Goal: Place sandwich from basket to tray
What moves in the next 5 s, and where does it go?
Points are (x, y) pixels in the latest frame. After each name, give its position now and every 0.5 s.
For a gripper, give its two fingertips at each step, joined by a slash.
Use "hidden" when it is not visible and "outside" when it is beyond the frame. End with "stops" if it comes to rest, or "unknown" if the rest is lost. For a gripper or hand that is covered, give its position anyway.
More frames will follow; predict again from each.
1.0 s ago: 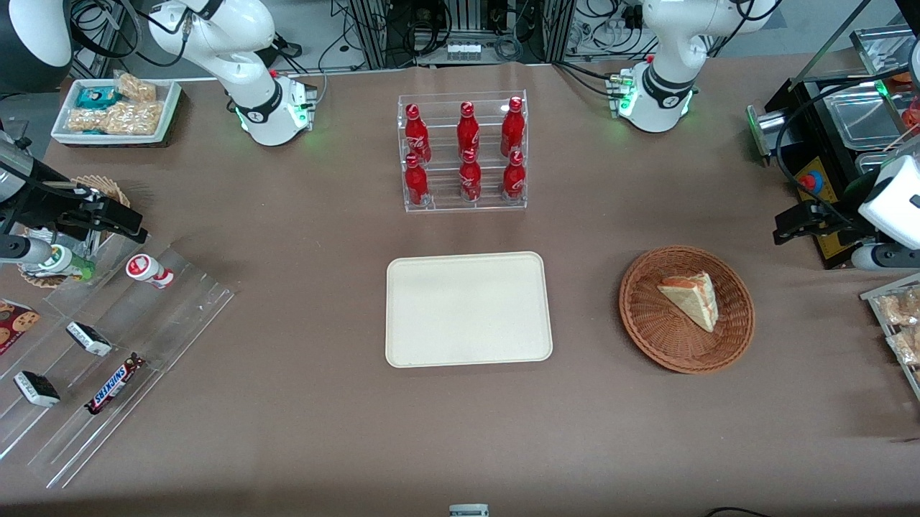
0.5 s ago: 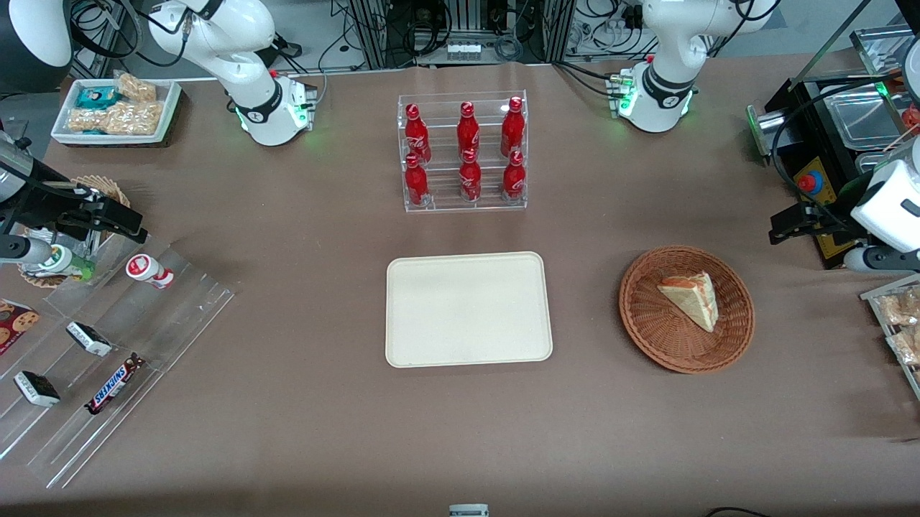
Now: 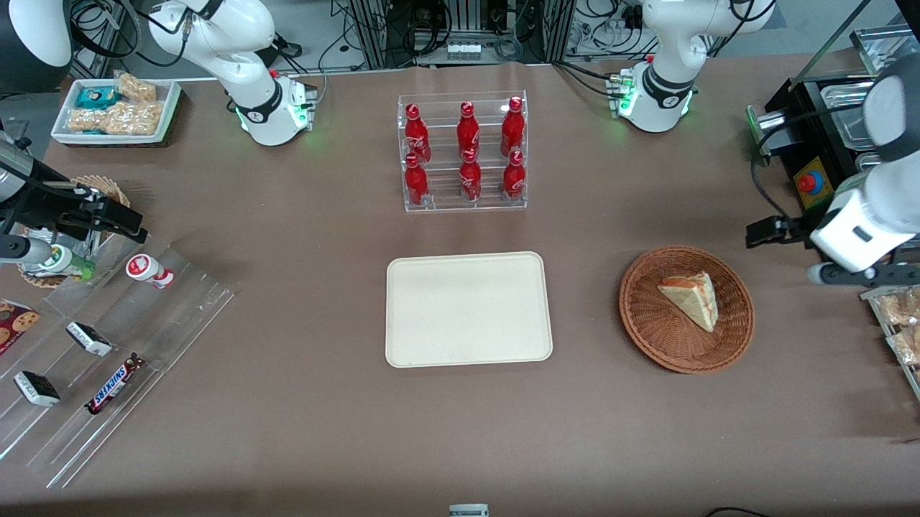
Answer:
wrapped triangular sandwich: (693, 299) (693, 299) (693, 299) (680, 301) (623, 312) (566, 323) (513, 331) (477, 326) (469, 326) stops
right gripper: (814, 279)/(860, 279) (766, 302)/(804, 300) (752, 302)/(776, 287) (734, 300)/(743, 281) (656, 312)/(667, 299) (577, 325)/(591, 317) (507, 333)/(523, 330) (470, 326)/(486, 323) (473, 312)/(500, 306) (486, 296)/(526, 286) (619, 291)/(660, 281)

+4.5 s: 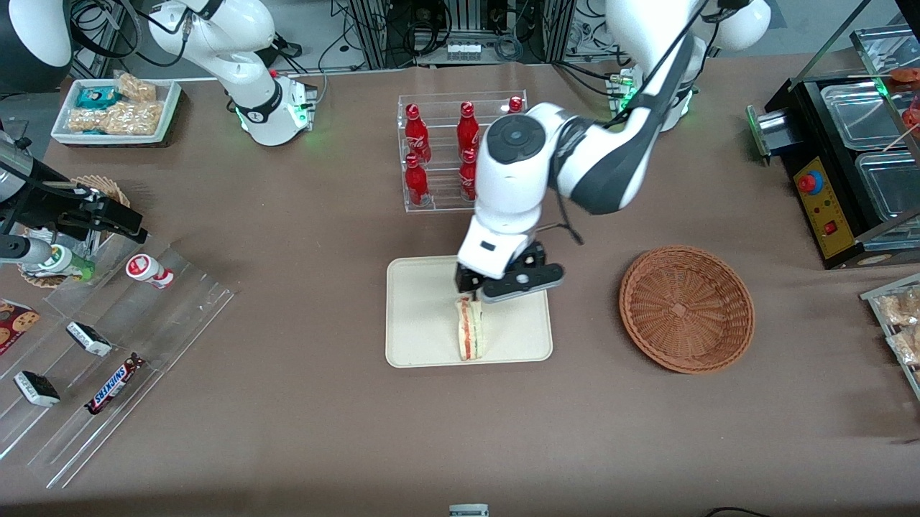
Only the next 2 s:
right gripper: (486, 296)/(526, 286) (620, 291)/(662, 281) (754, 287)/(797, 277) (812, 253)/(855, 247) (847, 211)/(891, 210)

